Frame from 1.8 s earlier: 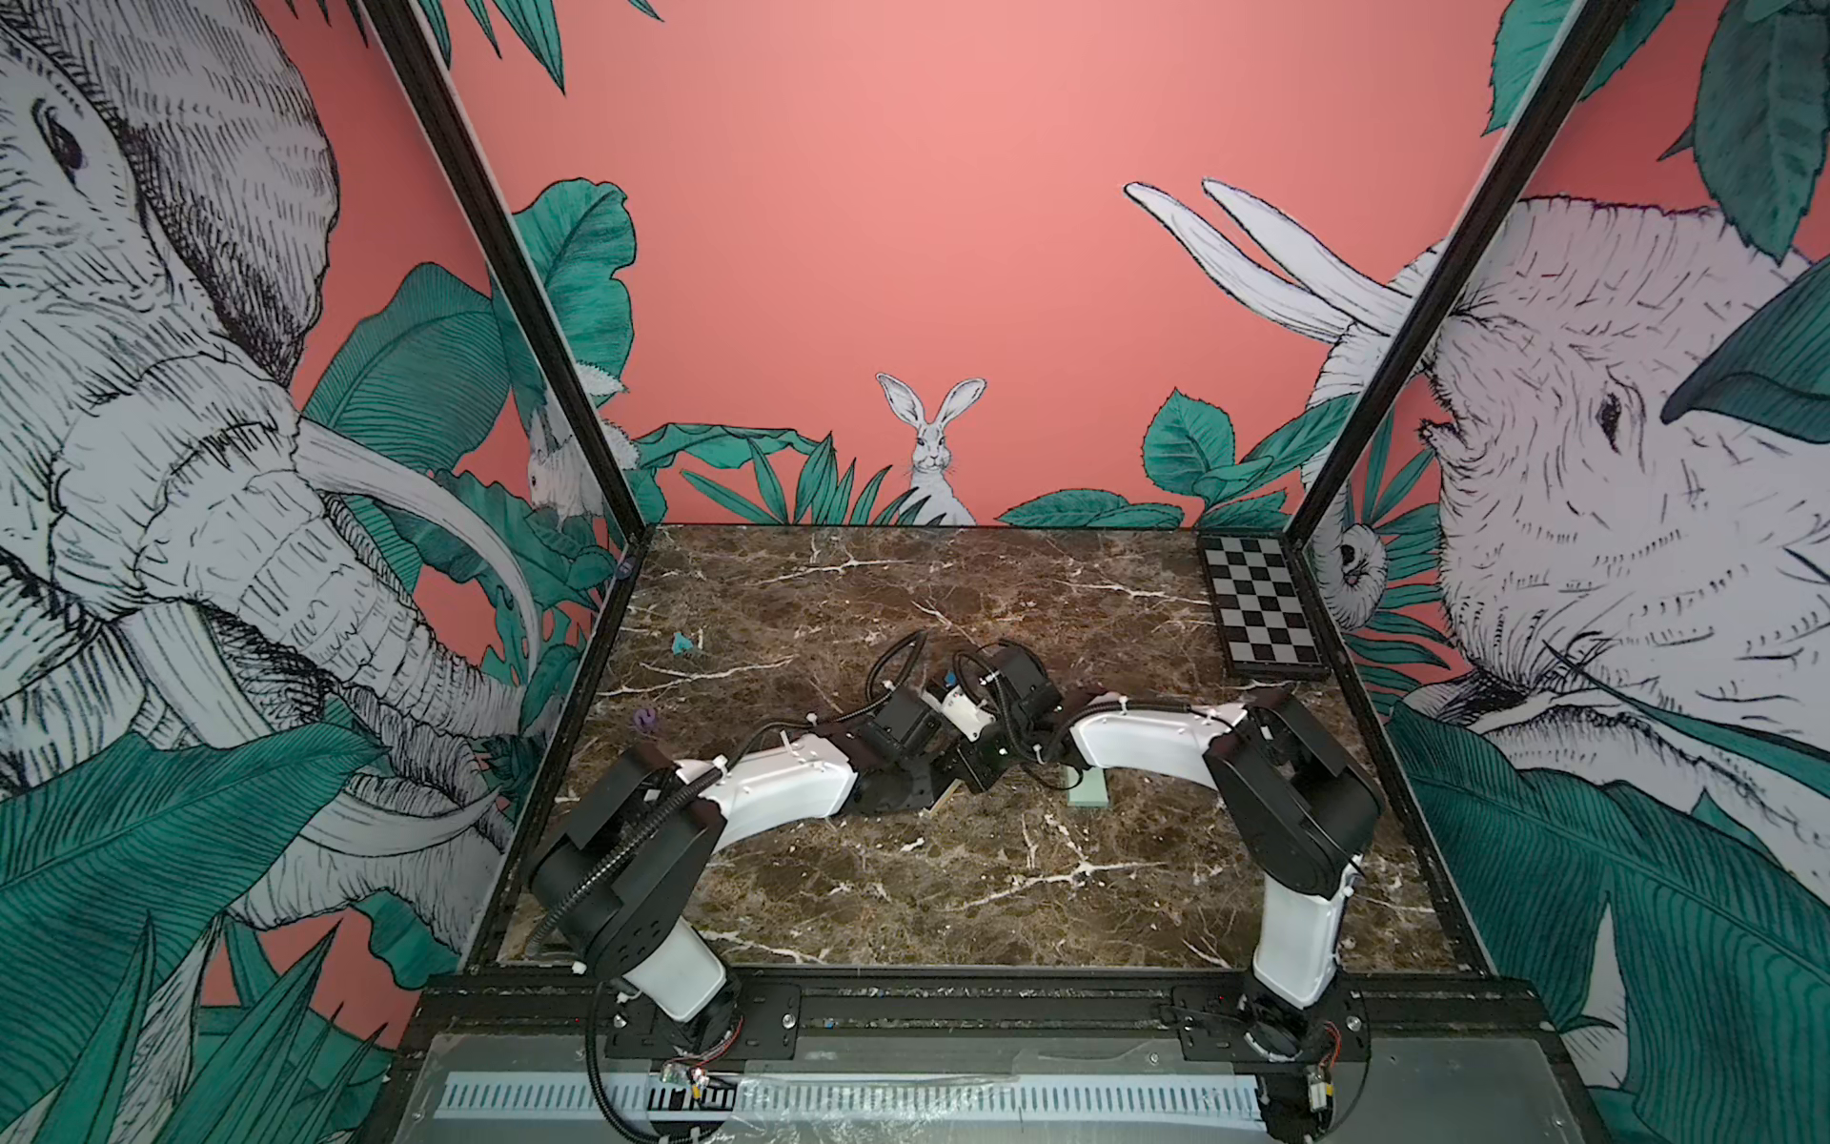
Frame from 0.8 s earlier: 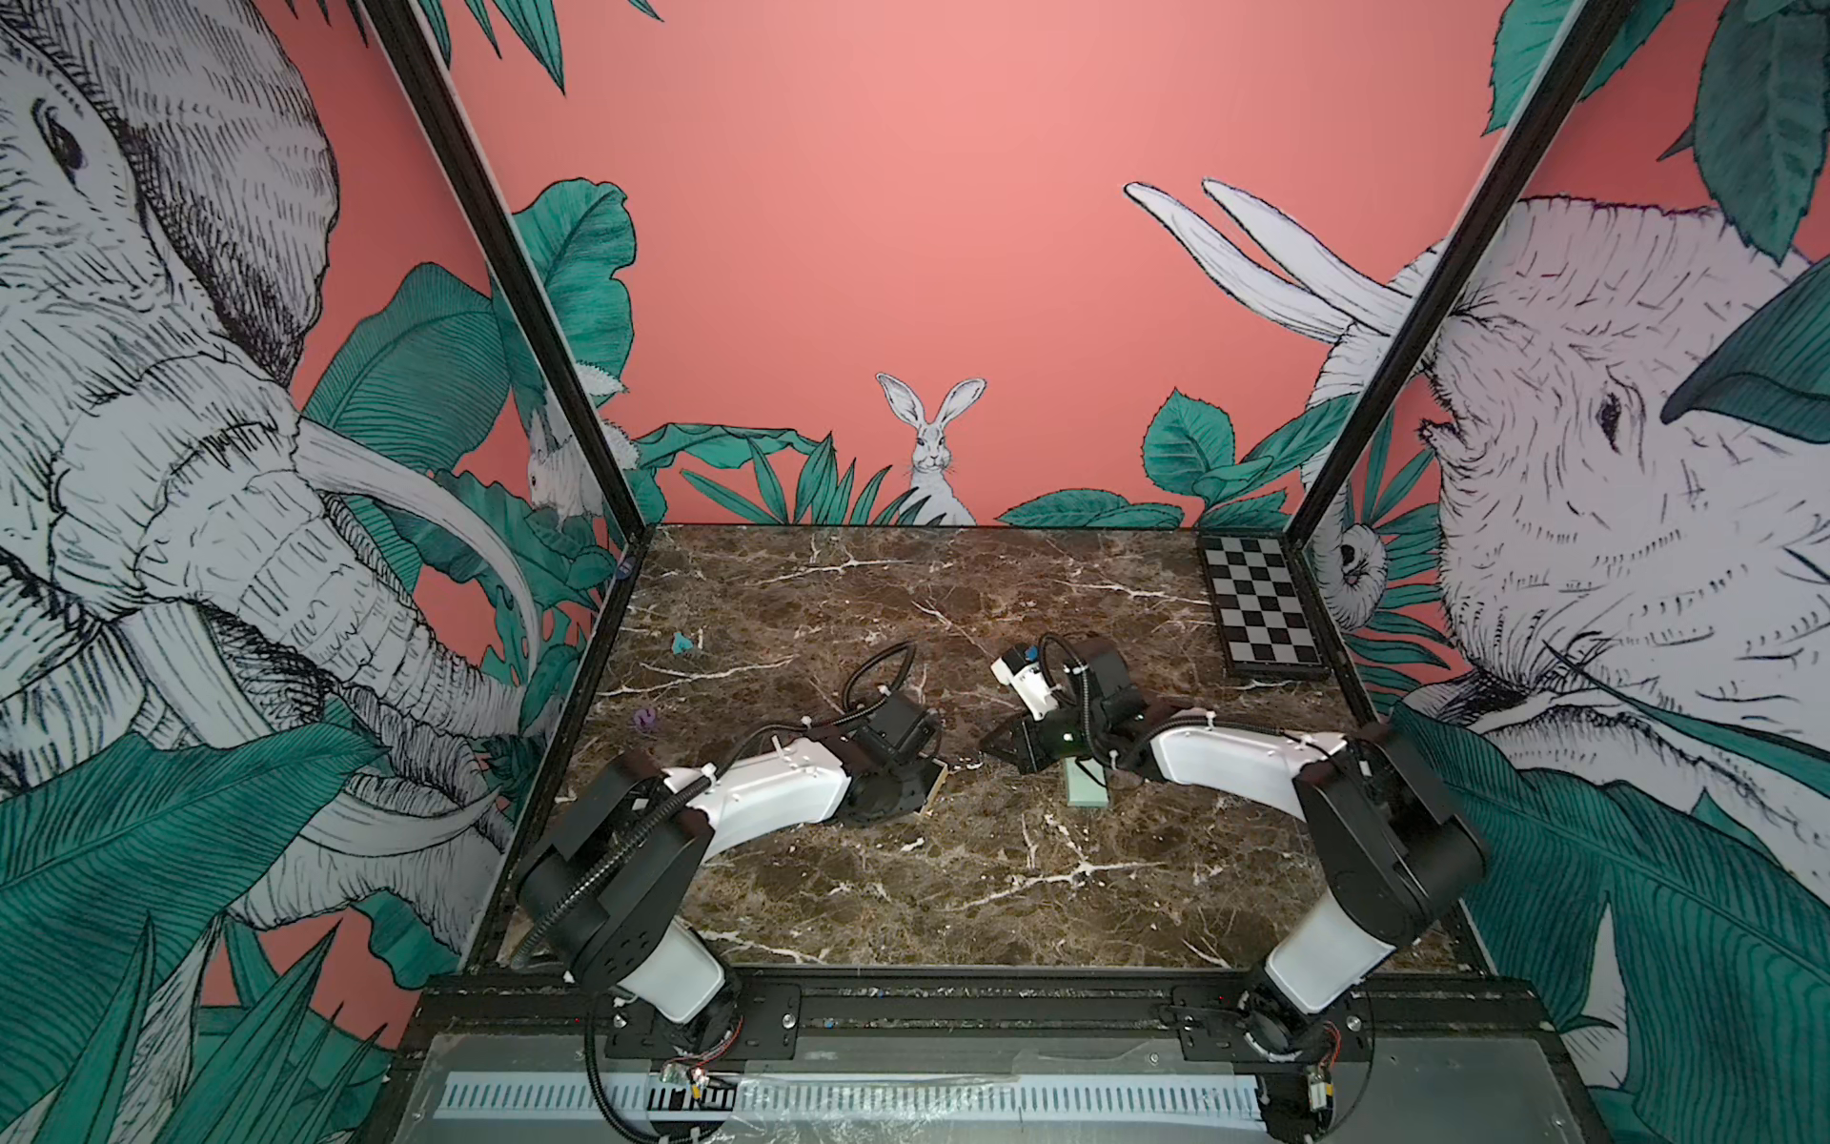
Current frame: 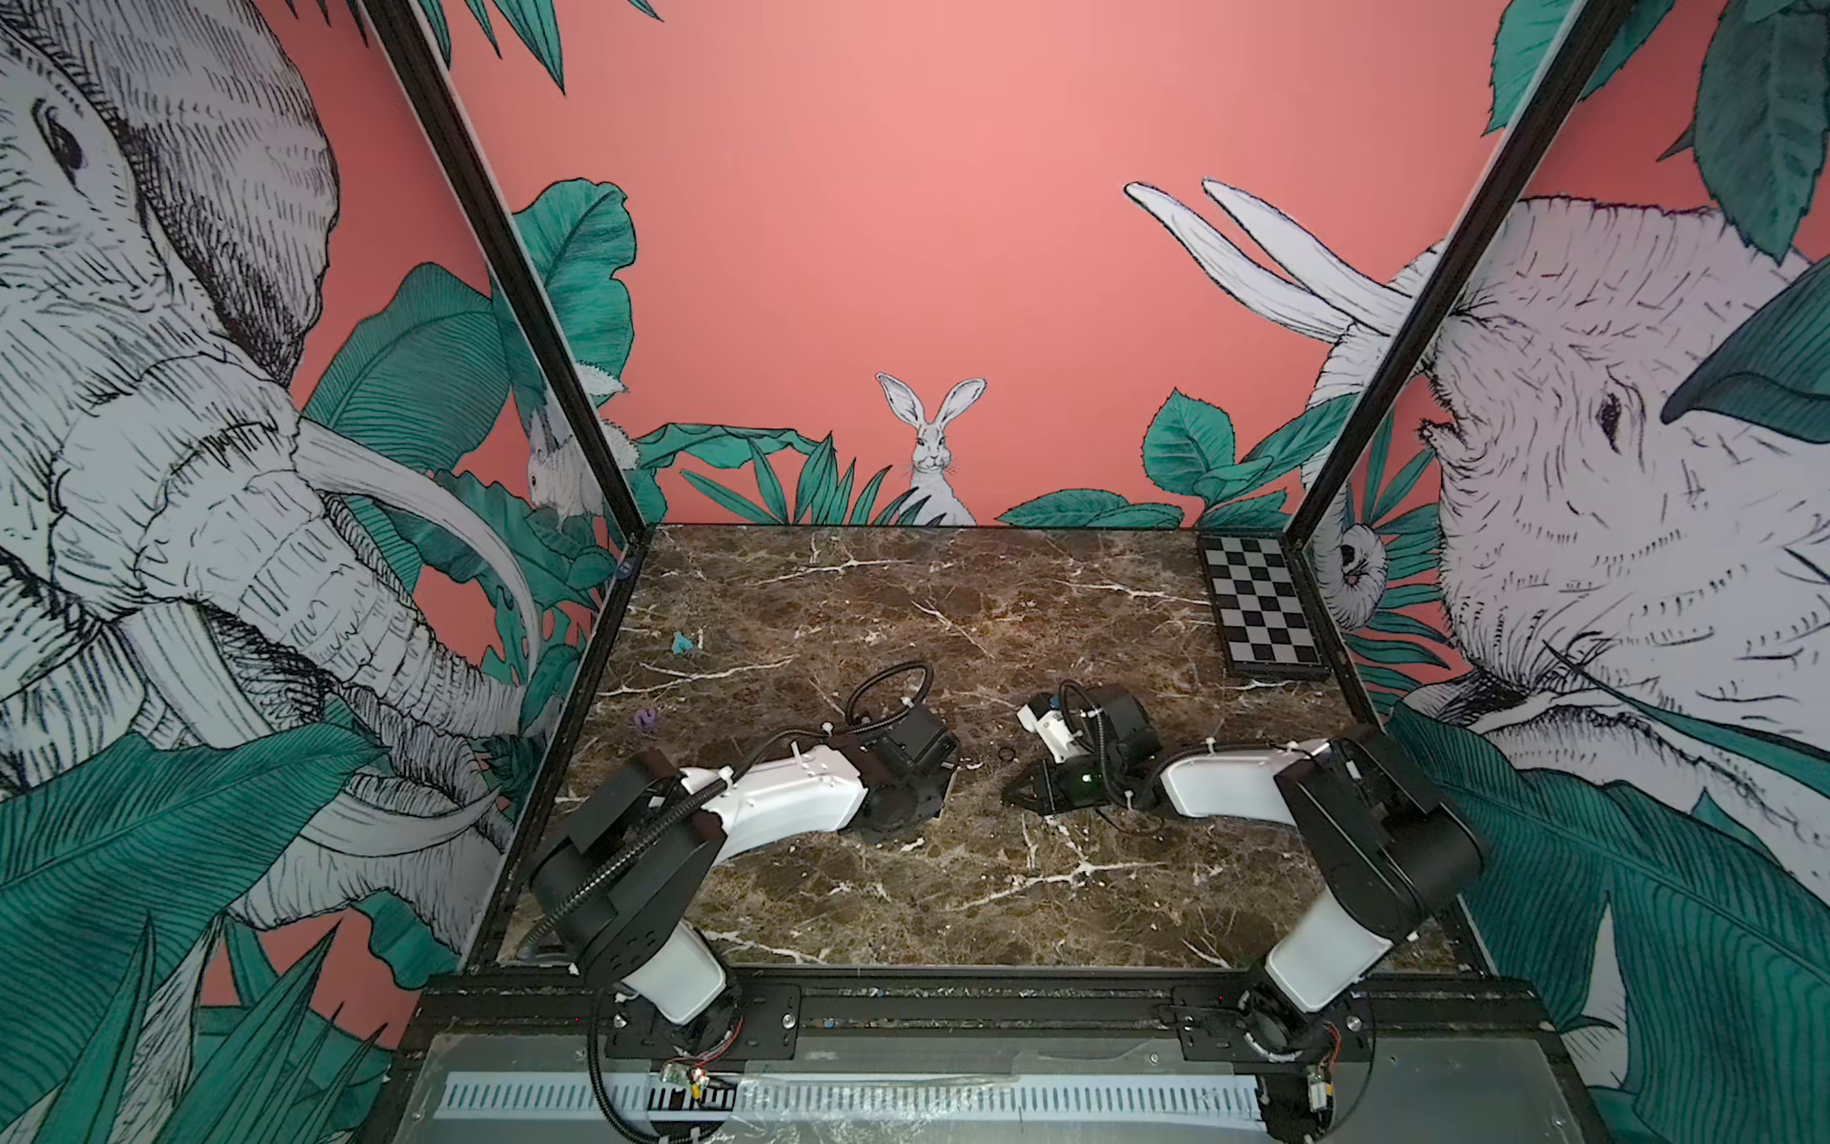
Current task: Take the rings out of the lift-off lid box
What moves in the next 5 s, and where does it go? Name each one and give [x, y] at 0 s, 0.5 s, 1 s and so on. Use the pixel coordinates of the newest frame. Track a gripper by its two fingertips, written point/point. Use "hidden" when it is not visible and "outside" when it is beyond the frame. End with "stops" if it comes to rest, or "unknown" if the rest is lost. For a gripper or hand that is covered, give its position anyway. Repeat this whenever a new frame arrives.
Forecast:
mint green box lid: hidden hidden [1087, 784] [1087, 784] [1087, 784] [1087, 784] [1087, 784] [1087, 784] [1088, 784] [1089, 781] [1034, 753]
robot's left gripper: [904, 812]/[918, 805] [901, 816]/[929, 801] [896, 791]/[933, 781] [897, 760]/[934, 760] [894, 769]/[930, 771] [892, 769]/[928, 773] [892, 764]/[931, 766] [906, 787]/[938, 785] [925, 790]/[947, 787] [917, 784]/[940, 779] [872, 768]/[898, 763]
robot's right gripper: [1004, 795]/[1006, 795] [1010, 791]/[1022, 787] [1019, 749]/[1049, 739] [1056, 751]/[1096, 743] [1059, 753]/[1102, 745] [1073, 768]/[1123, 758] [1068, 774]/[1119, 766] [1059, 768]/[1105, 761] [1062, 772]/[1099, 766] [1067, 773]/[1096, 769] [1016, 732]/[1046, 730]

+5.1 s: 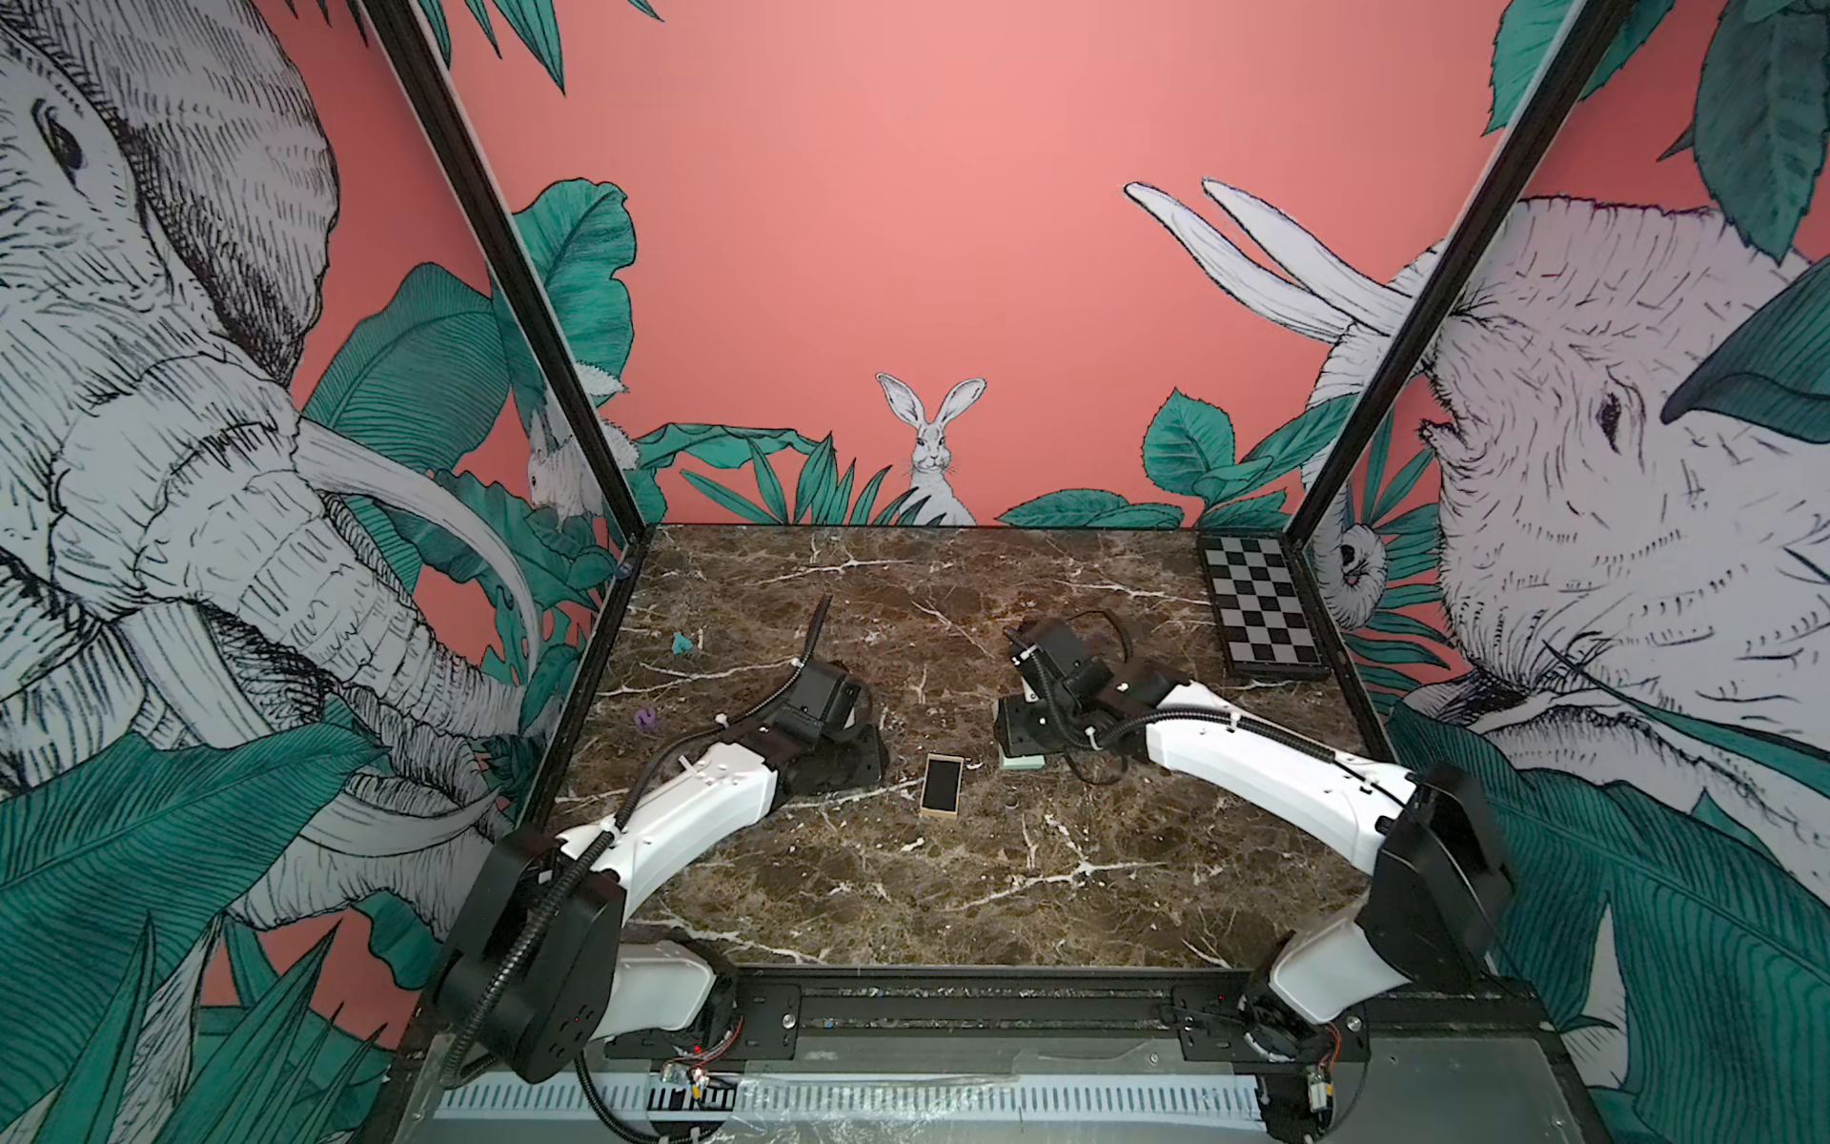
mint green box lid: [1021, 746] [949, 755] [941, 766] [938, 776] stops
robot's left gripper: [862, 764]/[888, 758] [818, 769]/[846, 762] [813, 777]/[843, 770] stops
robot's right gripper: [998, 730]/[1028, 728] [929, 738]/[959, 734] [924, 748]/[955, 746] [928, 761]/[958, 760] [926, 764]/[956, 764] stops

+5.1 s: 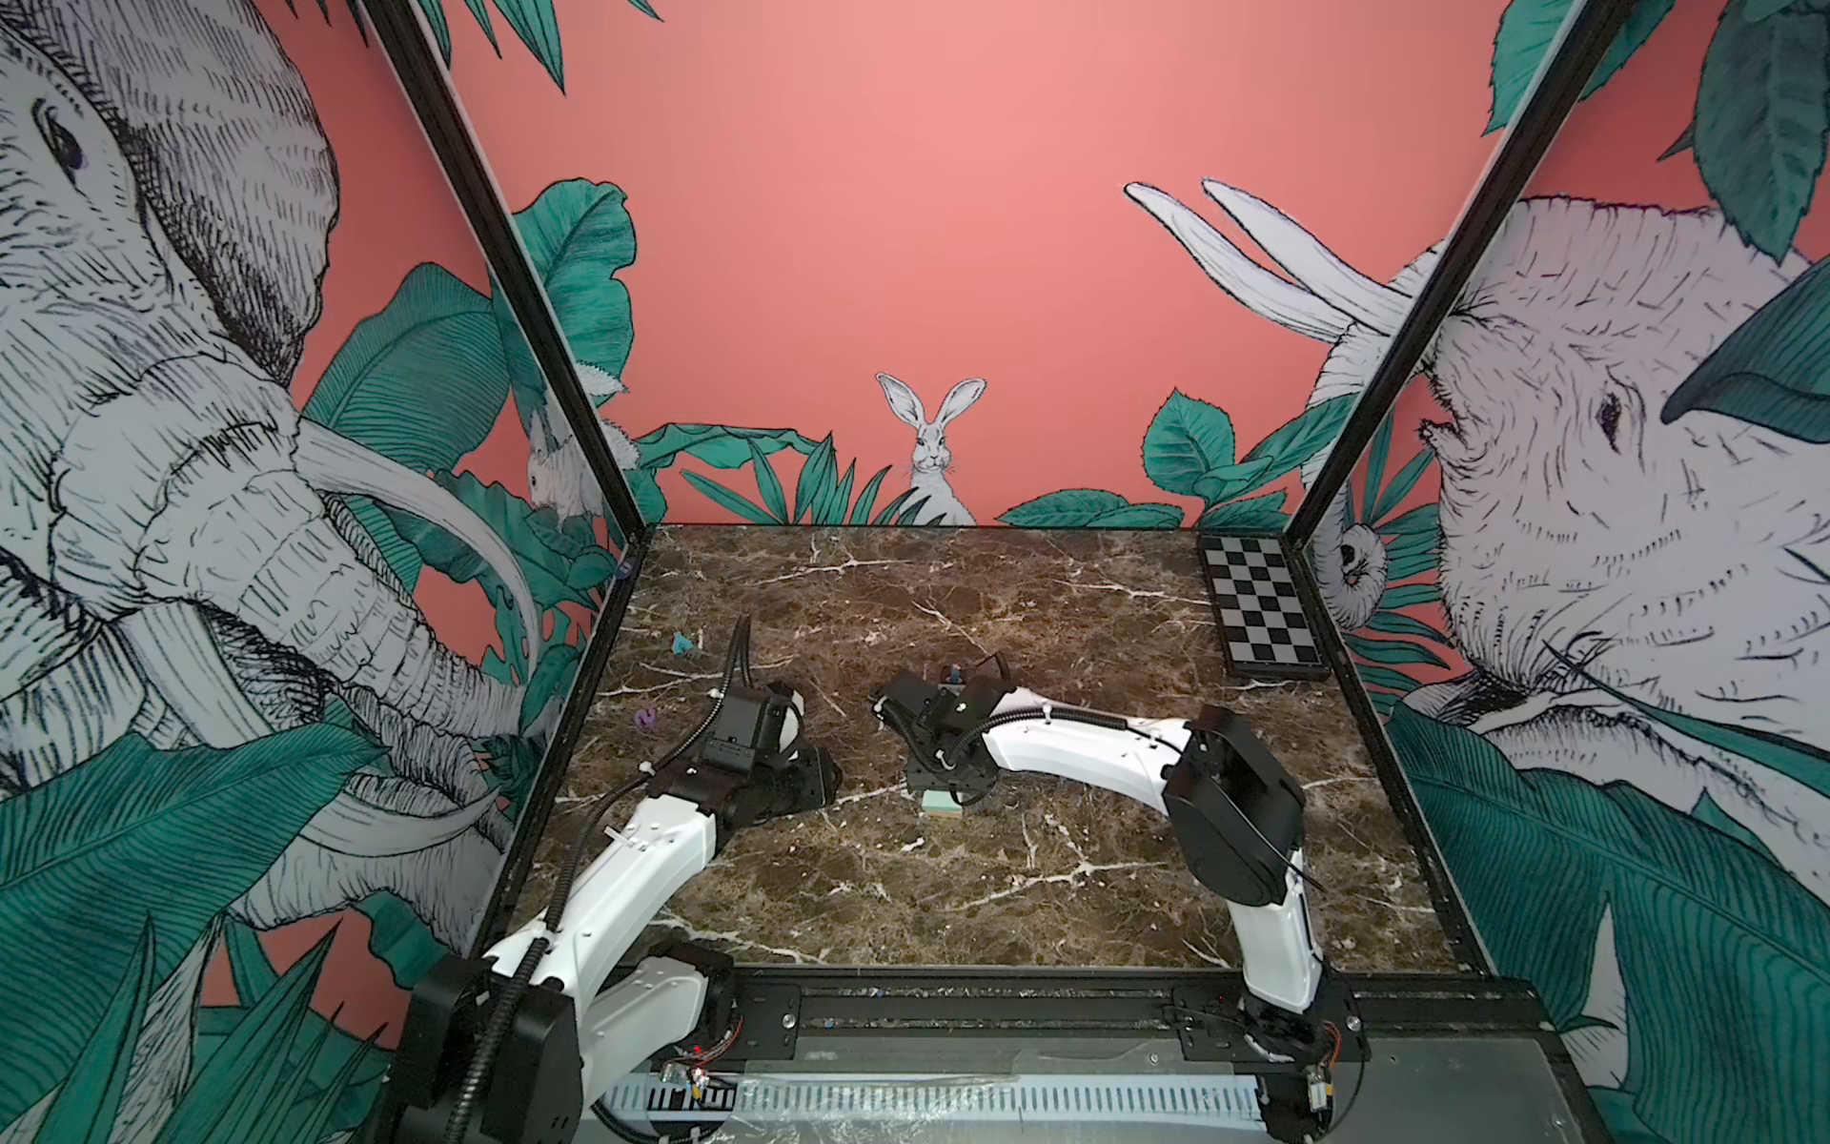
mint green box lid: [941, 786] [946, 786] [956, 779] [965, 772] [973, 767] [977, 771] [975, 772] [955, 732] [957, 730] [963, 749] [949, 762]
robot's left gripper: [812, 783]/[841, 776] [820, 786]/[849, 780] [821, 786]/[849, 779] [828, 789]/[855, 783] [882, 799]/[896, 794] [915, 809]/[928, 804] [918, 812]/[934, 806] [887, 798]/[905, 791] [897, 783]/[916, 776] [911, 769]/[932, 762] [860, 741]/[889, 732]
robot's right gripper: [927, 770]/[958, 773] [934, 769]/[964, 771] [933, 768]/[963, 772] [934, 759]/[963, 766] [964, 746]/[993, 754] [963, 748]/[992, 755] [958, 750]/[987, 755] [934, 697]/[961, 695] [940, 721]/[965, 719] [945, 734]/[969, 732] [916, 750]/[942, 744]

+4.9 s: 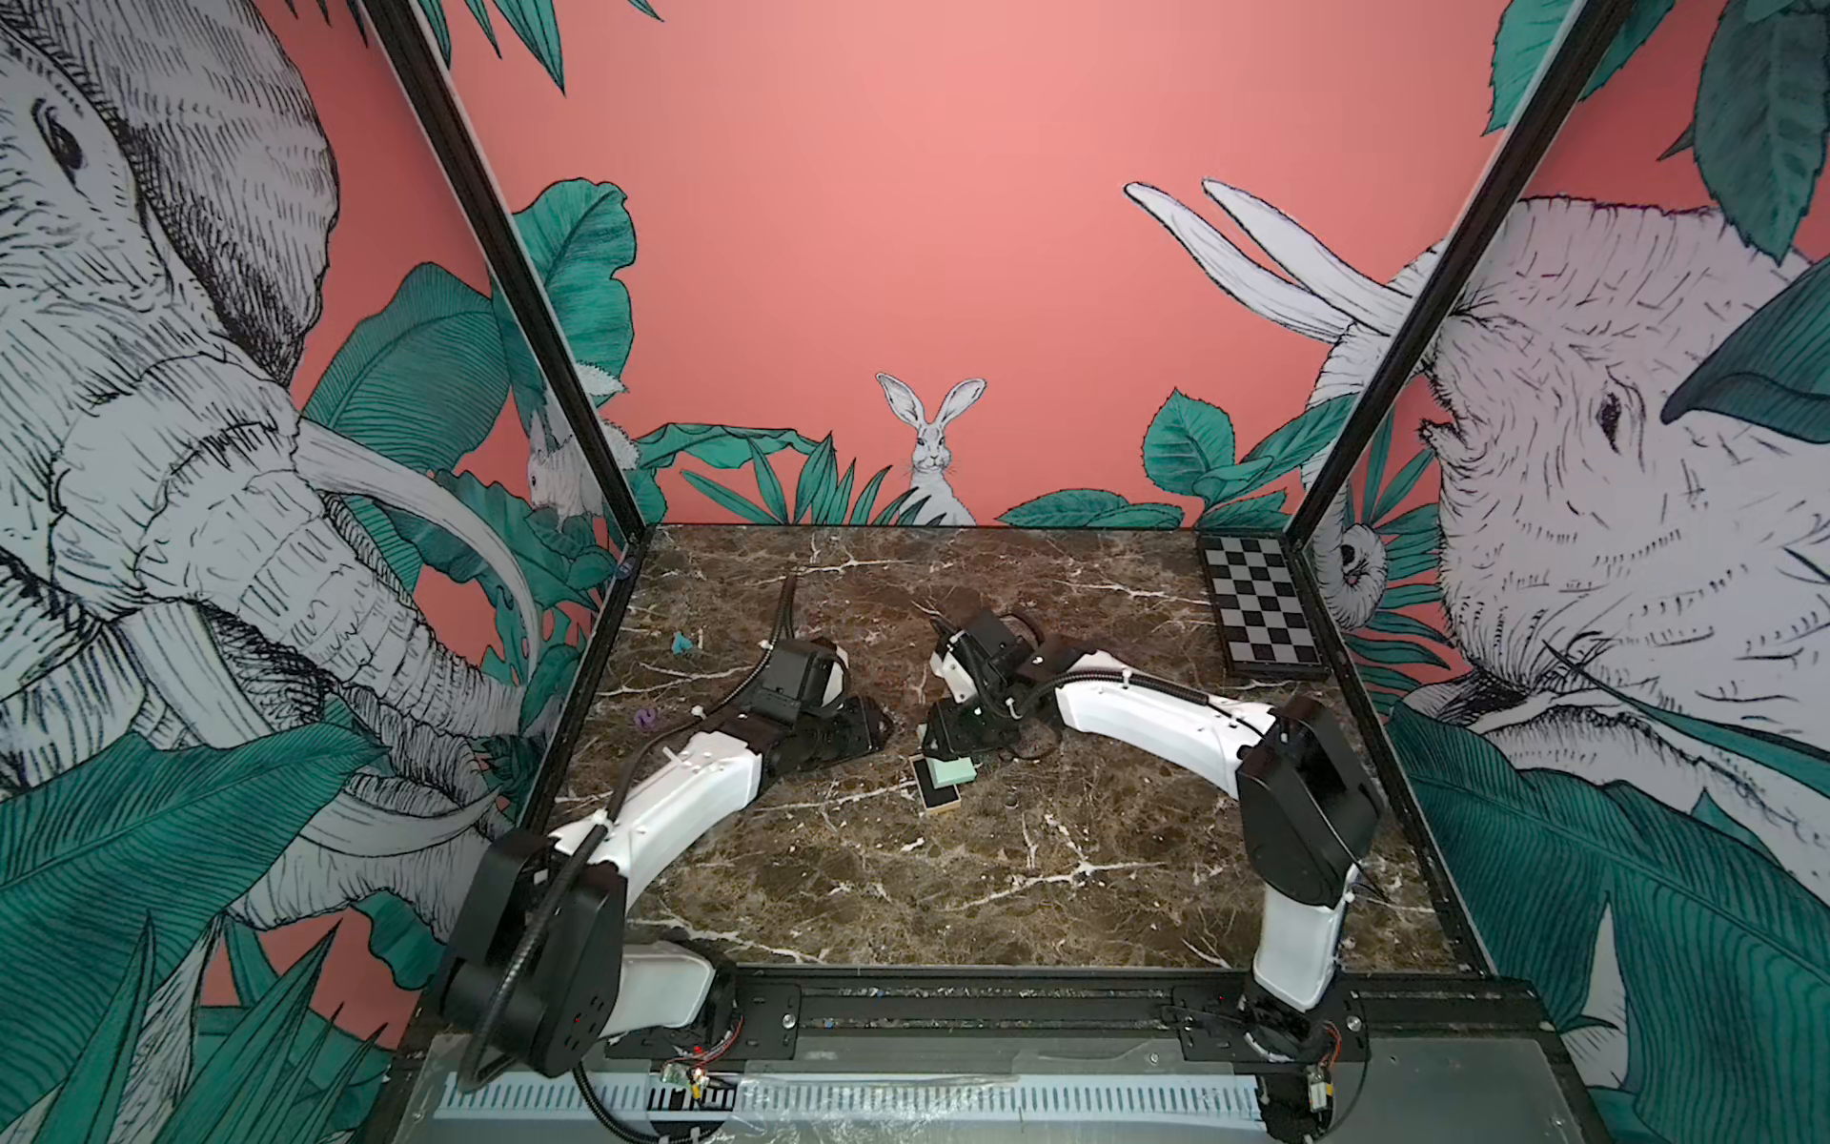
robot's left gripper: [866, 738]/[894, 729] [845, 774]/[875, 765] [838, 776]/[869, 767] [834, 782]/[865, 773] [832, 783]/[863, 774] stops

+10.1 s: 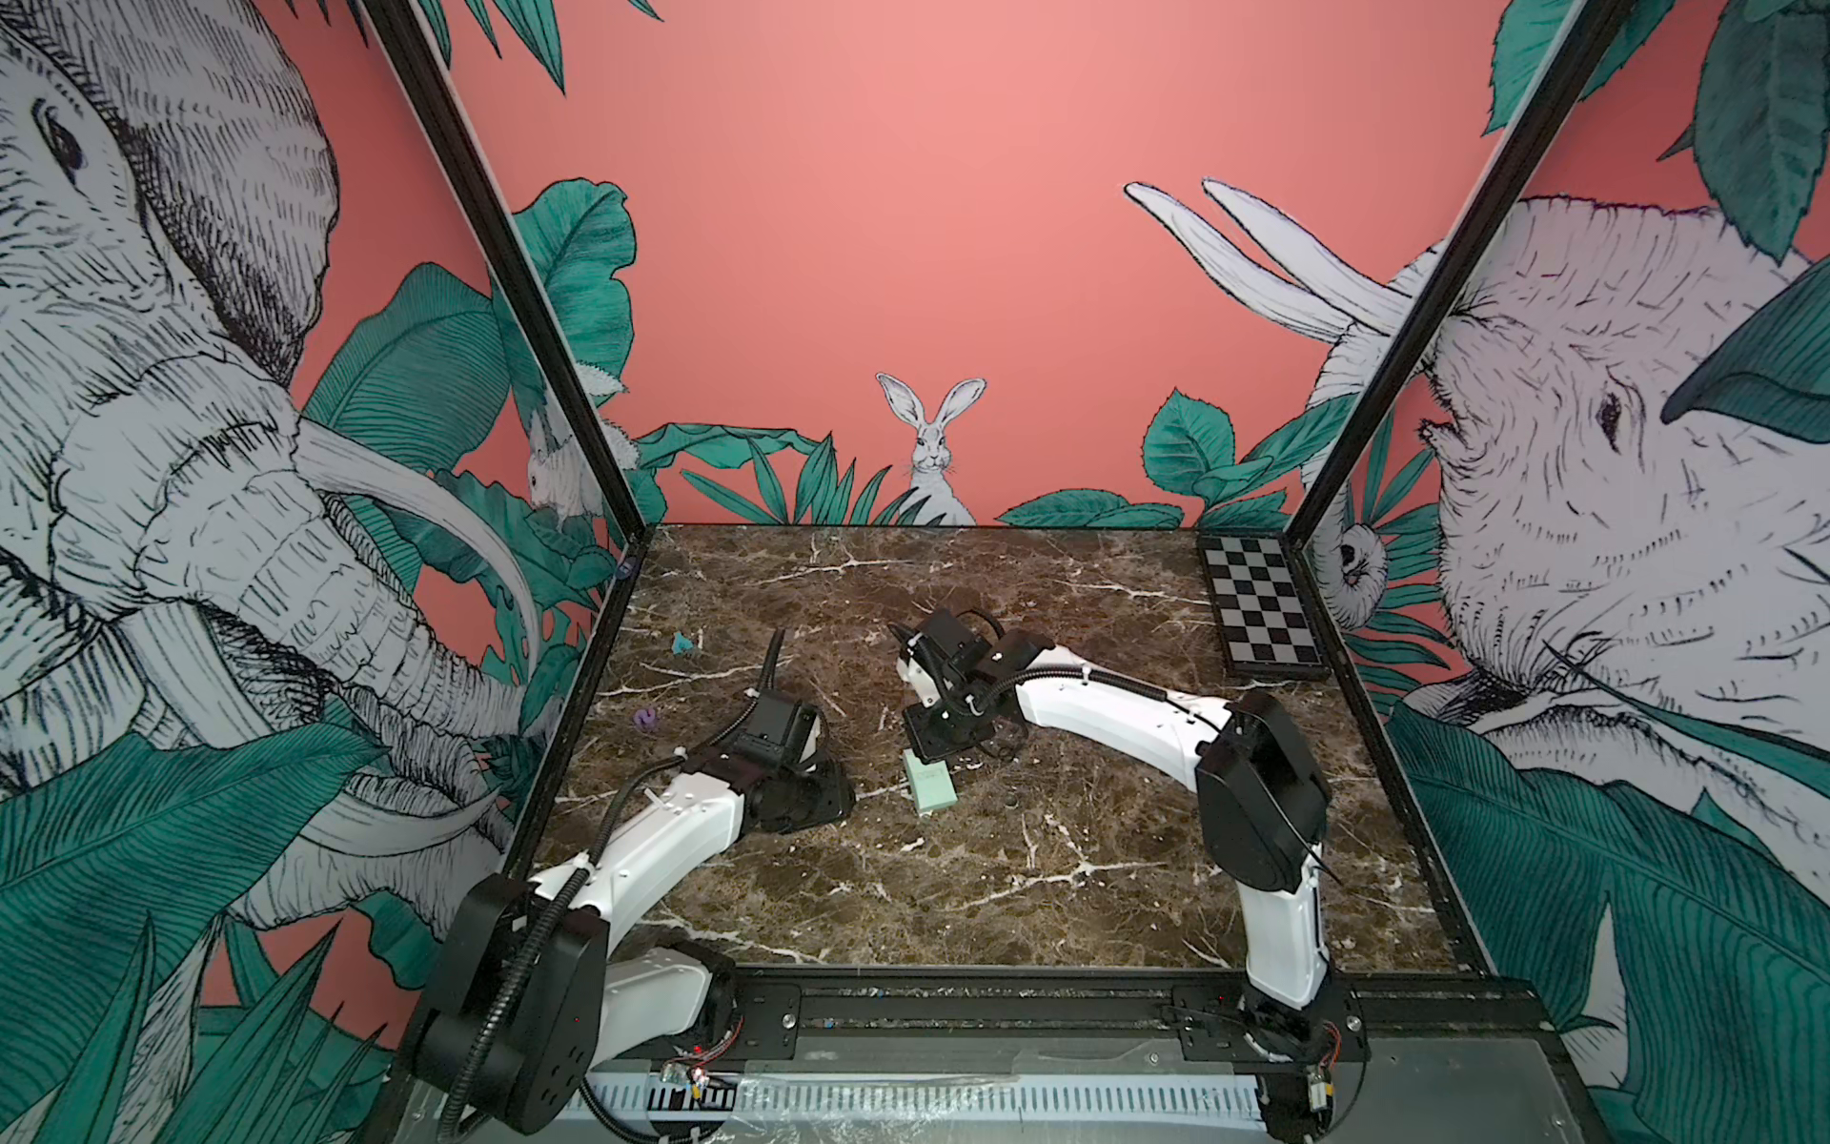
mint green box lid: [929, 781] [926, 781] [926, 780] [918, 778] [895, 787] [895, 815] [895, 815] [895, 815] [898, 818] stops
box base with black insert: [929, 786] [926, 786] [926, 786] [918, 785] [897, 795] [895, 821] [895, 821] [895, 821] [898, 824] stops
robot's left gripper: [822, 808]/[854, 799] [820, 809]/[852, 801] [825, 814]/[855, 806] [838, 789]/[867, 781] [836, 791]/[865, 782] [838, 776]/[868, 768] [838, 812]/[868, 803] [857, 814]/[880, 805] stops
robot's right gripper: [915, 750]/[922, 748] [910, 763]/[916, 761] [907, 759]/[916, 755] [905, 741]/[914, 737] [908, 754]/[916, 750] [911, 731]/[932, 722] [929, 795]/[968, 788] [903, 803]/[937, 800] [901, 809]/[928, 809] [902, 812]/[925, 813] [921, 797]/[935, 795]

